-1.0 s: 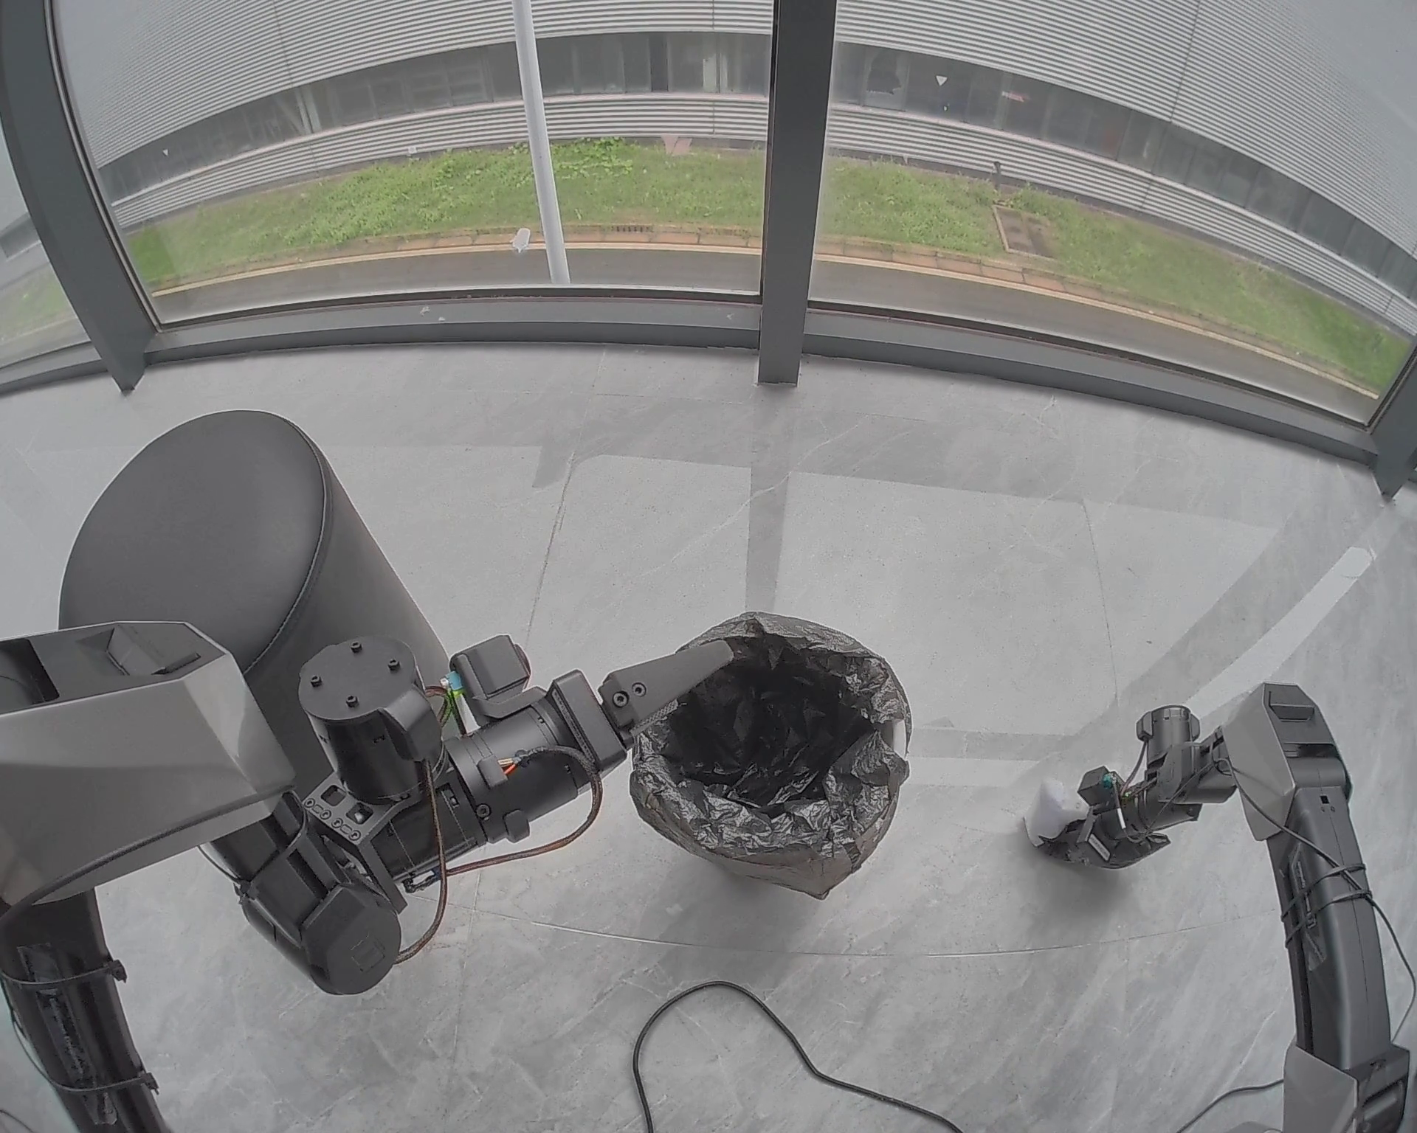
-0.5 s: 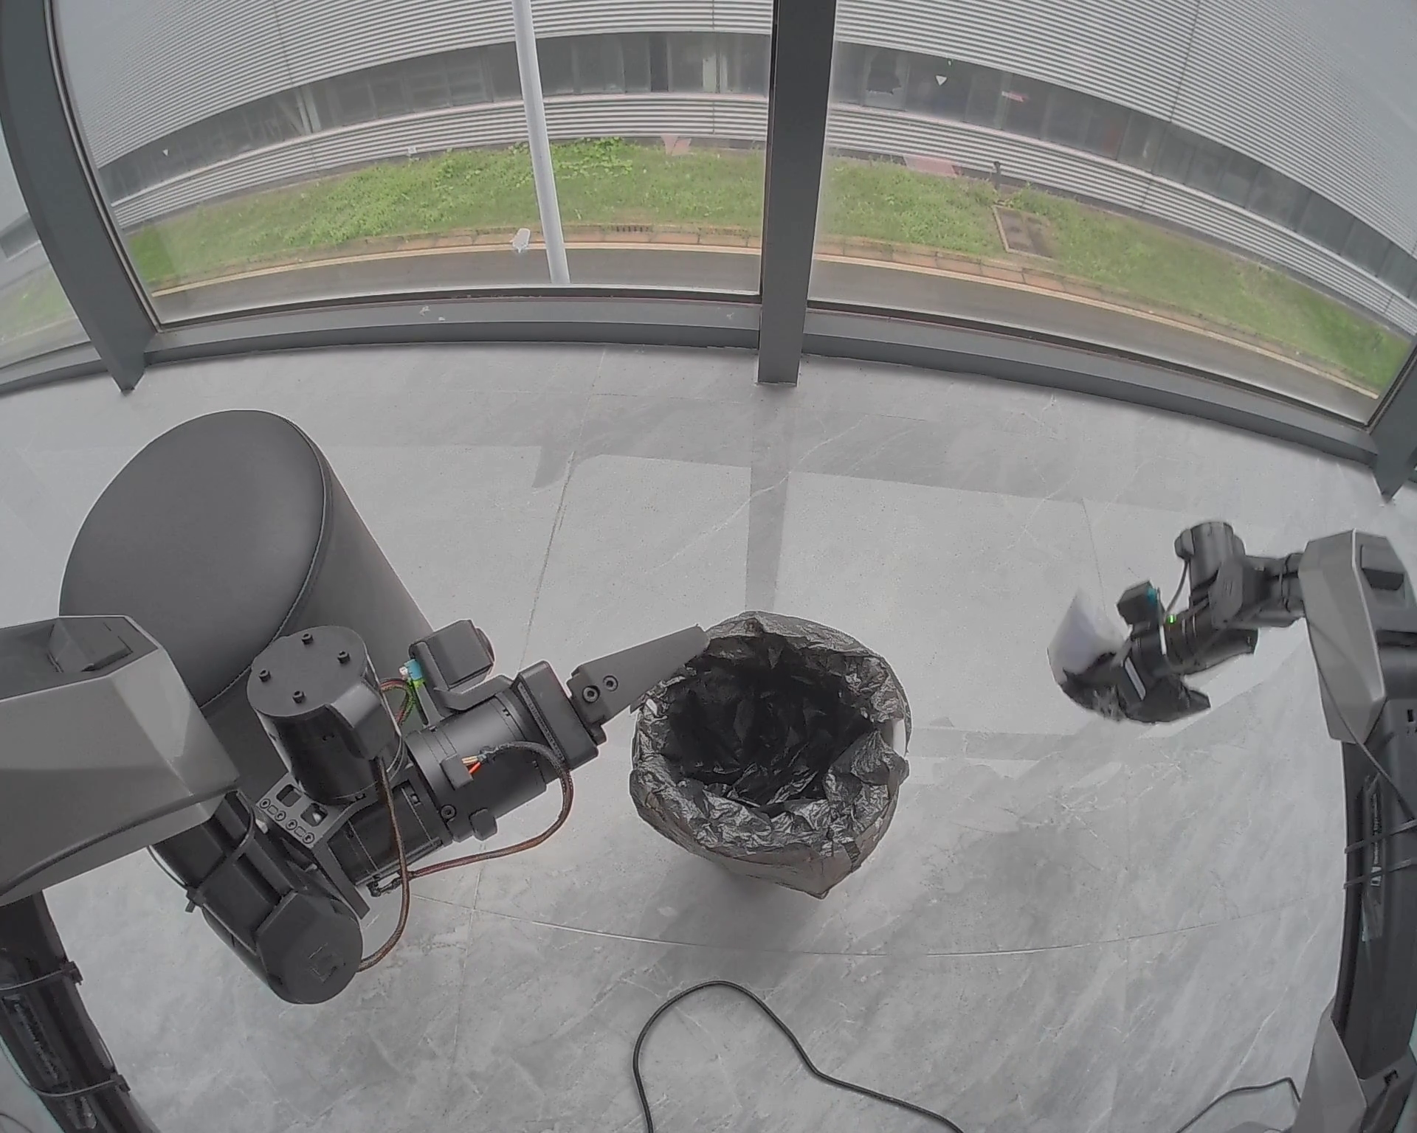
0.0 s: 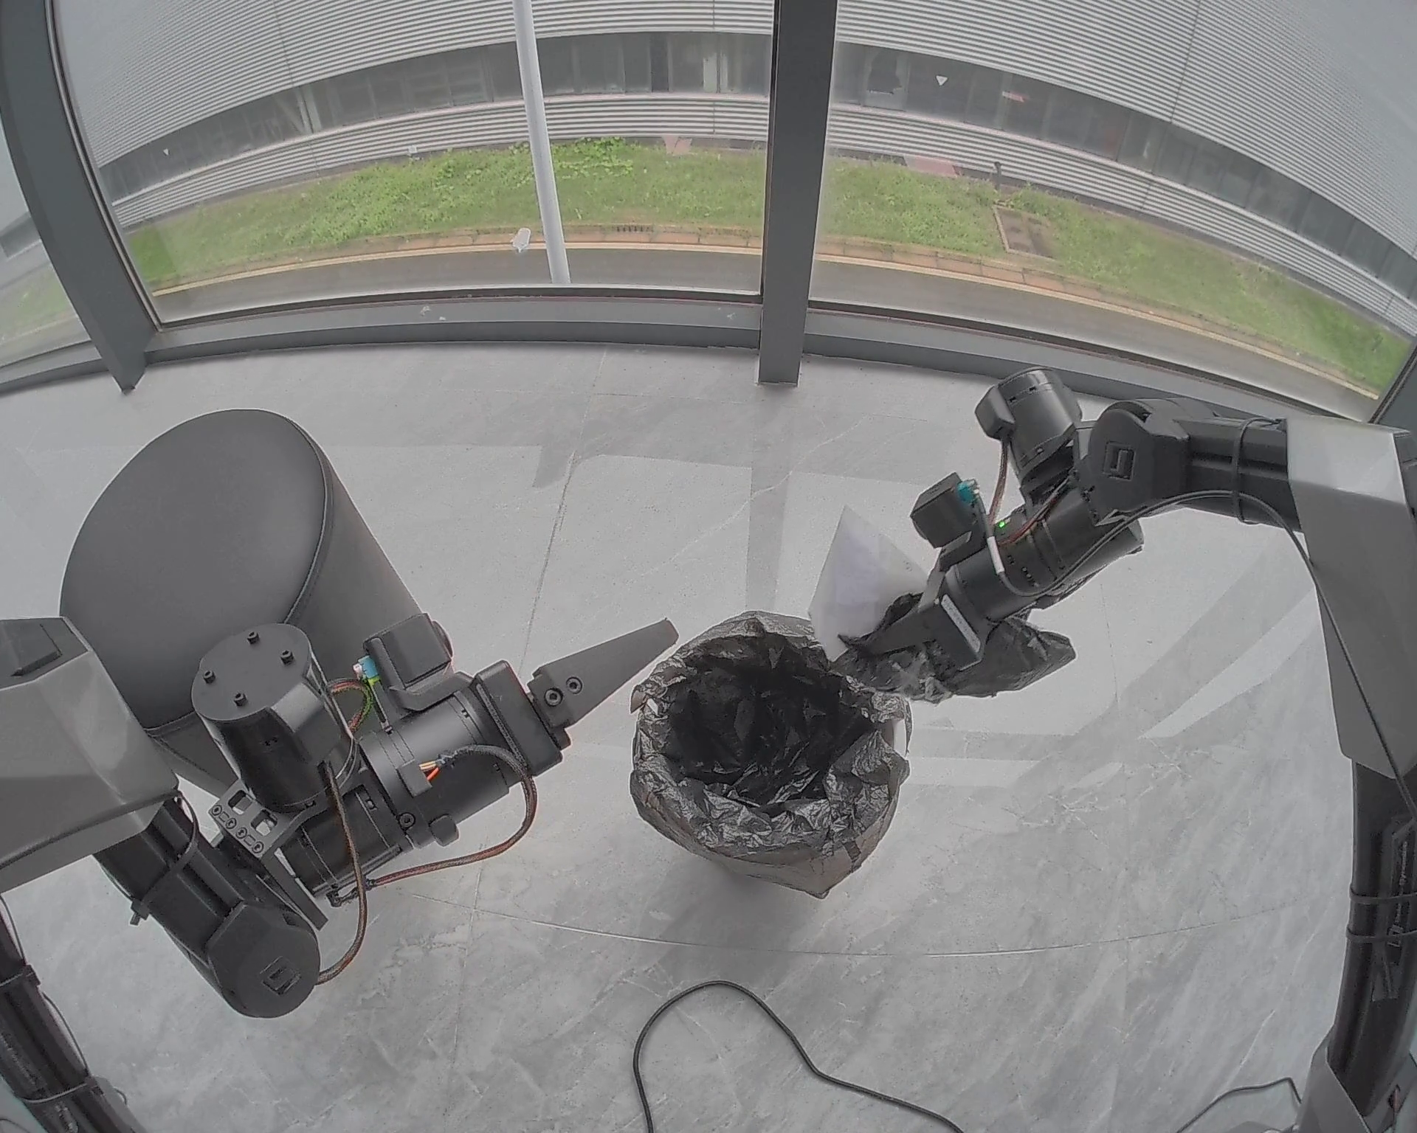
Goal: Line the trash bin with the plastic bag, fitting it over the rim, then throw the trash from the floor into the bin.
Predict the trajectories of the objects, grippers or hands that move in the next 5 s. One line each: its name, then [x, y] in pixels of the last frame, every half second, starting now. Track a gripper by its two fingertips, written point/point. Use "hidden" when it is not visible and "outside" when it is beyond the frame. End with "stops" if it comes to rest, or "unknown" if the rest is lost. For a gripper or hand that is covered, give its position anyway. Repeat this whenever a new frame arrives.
crumpled black plastic and white paper trash: [930, 626] [824, 688] [789, 750] [779, 775] stops
robot's left gripper: [610, 668]/[668, 631] [590, 667]/[647, 628] [573, 669]/[629, 629] [559, 660]/[620, 624] [429, 679]/[494, 693] [207, 788]/[247, 862] [117, 885]/[171, 967] [117, 941]/[193, 1010] [99, 959]/[182, 1012] [47, 955]/[138, 982] [71, 964]/[174, 1020]
robot's right gripper: [877, 635]/[881, 628] [773, 693]/[777, 685] [734, 782]/[772, 710] [756, 740]/[796, 666] [996, 650]/[1039, 560] [1416, 626]/outside outside outside [1304, 1016]/[1392, 908] [1343, 946]/outside [1332, 957]/[1412, 892]

